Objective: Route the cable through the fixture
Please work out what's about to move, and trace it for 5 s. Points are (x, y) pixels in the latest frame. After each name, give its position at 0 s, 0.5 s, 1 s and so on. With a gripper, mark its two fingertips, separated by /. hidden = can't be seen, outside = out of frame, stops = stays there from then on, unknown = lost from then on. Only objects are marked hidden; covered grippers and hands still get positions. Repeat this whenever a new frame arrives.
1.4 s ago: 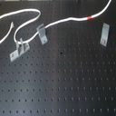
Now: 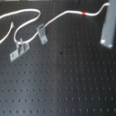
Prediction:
white cable with red band: (48, 23) (48, 22) (48, 21) (48, 21) (48, 20) (48, 20) (48, 20) stops
metal robot gripper: outside (106, 17)/(108, 15) (107, 18)/(108, 15) (103, 19)/(105, 17) (101, 20)/(103, 18) (100, 22)/(101, 19) (97, 25)/(99, 22) (97, 23)/(99, 20) (98, 22)/(100, 19) (97, 23)/(99, 20) (95, 25)/(97, 22)

